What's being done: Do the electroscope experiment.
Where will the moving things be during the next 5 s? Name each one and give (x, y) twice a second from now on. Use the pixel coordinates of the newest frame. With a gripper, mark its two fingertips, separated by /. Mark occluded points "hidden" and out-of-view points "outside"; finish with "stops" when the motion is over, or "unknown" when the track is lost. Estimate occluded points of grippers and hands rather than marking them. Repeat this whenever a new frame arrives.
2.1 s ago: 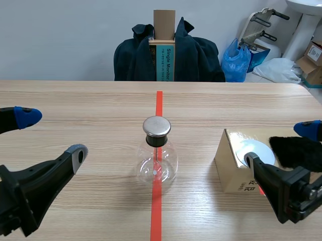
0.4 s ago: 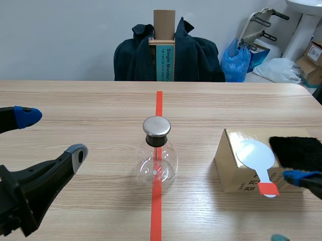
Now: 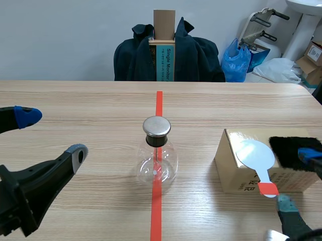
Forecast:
white plastic paddle with red-taped handle: (258, 162) (258, 162) (258, 162) (258, 161) (263, 154) (295, 104) (321, 16) hidden hidden (228, 24) (193, 99)
robot's left gripper: (38, 117)/(79, 146) (38, 117)/(79, 146) (38, 117)/(79, 145) (38, 117)/(79, 145) (38, 117)/(79, 145) (54, 138)/(66, 149) (54, 147)/(54, 147) (109, 163)/(109, 163) (122, 162)/(122, 162) stops
robot's right gripper: (279, 195)/(304, 154) (265, 200)/(282, 163) (254, 203)/(270, 166) (265, 185)/(267, 180) (270, 181)/(270, 181) (313, 126)/(313, 125) outside outside outside (251, 41)/(252, 40) (212, 118)/(212, 118)

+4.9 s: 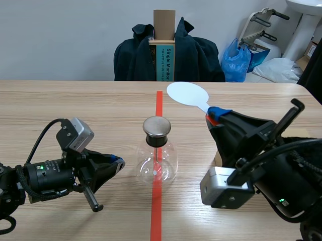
white plastic paddle with red-taped handle: (193, 98) (194, 104) (185, 111) (175, 118) (172, 121) (174, 120) (192, 110) (184, 113) (165, 123) (160, 127) (177, 116)
robot's right gripper: (211, 114)/(211, 113) (209, 116)/(209, 116) (206, 122)/(206, 122) (191, 133)/(191, 132) (183, 141)/(184, 141) (195, 130)/(196, 129) (214, 118)/(214, 117) (199, 125)/(200, 124) (183, 137)/(184, 136) (180, 140)/(180, 139) (193, 129)/(193, 128)

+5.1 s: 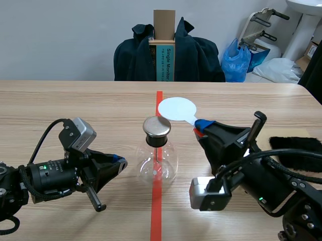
white plastic paddle with red-taped handle: (182, 113) (223, 75) (264, 45) (295, 44) hidden hidden hidden hidden (306, 161) (306, 161) (304, 157)
robot's left gripper: (124, 162)/(124, 162) (124, 162)/(124, 162) (124, 162)/(124, 162) (124, 163)/(124, 163) (86, 172)/(86, 172) (57, 170)/(67, 204) (54, 157)/(71, 215) (53, 157)/(71, 214) (51, 155)/(71, 210) stops
robot's right gripper: (199, 125)/(199, 124) (232, 111)/(232, 110) (277, 56)/(278, 55) outside outside outside outside (321, 182)/outside (298, 188)/(299, 187) outside (313, 183)/(313, 182)

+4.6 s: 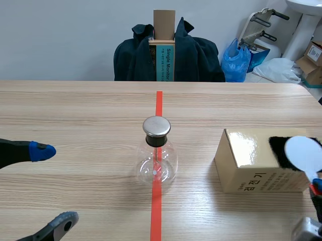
white plastic paddle with red-taped handle: (306, 161) (303, 157) (299, 153) (298, 154) (294, 155) (292, 142) (311, 112) hidden hidden hidden (227, 48)
robot's left gripper: (51, 155)/(71, 210) (51, 155)/(71, 210) (51, 155)/(71, 211) (51, 155)/(71, 210) (51, 155)/(71, 210) (51, 155)/(71, 211) (51, 155)/(71, 211) (72, 179)/(72, 179) (115, 166)/(115, 166) (125, 169)/(125, 169) (125, 169)/(125, 169)
robot's right gripper: (312, 185)/(312, 184) outside (312, 178)/(313, 177) (305, 177)/(306, 176) (316, 175)/(317, 175) (314, 160)/(315, 159) outside outside outside outside (255, 62)/(256, 61)

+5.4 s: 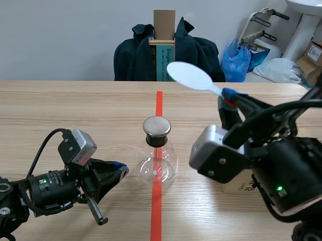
white plastic paddle with red-taped handle: (197, 80) (204, 103) (207, 109) (194, 112) (179, 118) (164, 123) (171, 120) (177, 116) (173, 116) (170, 116) (165, 117)
robot's right gripper: (225, 92)/(226, 92) (227, 115)/(227, 115) (228, 120)/(229, 119) (217, 121)/(218, 121) (195, 120)/(195, 119) (184, 128)/(184, 128) (191, 125)/(191, 125) (218, 119)/(218, 118) (222, 118)/(222, 117) (201, 118)/(201, 117) (187, 122)/(187, 122)

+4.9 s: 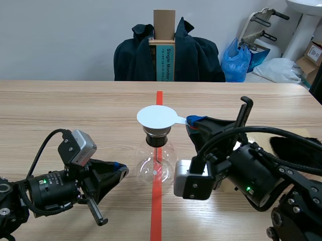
white plastic paddle with red-taped handle: (163, 117) (174, 114) (185, 111) (196, 107) (199, 107) (199, 107) (189, 110) (178, 113) (167, 116) stops
robot's right gripper: (189, 122)/(189, 121) (187, 122)/(187, 122) (202, 117)/(202, 116) (218, 114)/(218, 113) (221, 114)/(221, 113) (221, 114)/(221, 113) (200, 118)/(200, 117) (192, 120)/(192, 120) stops

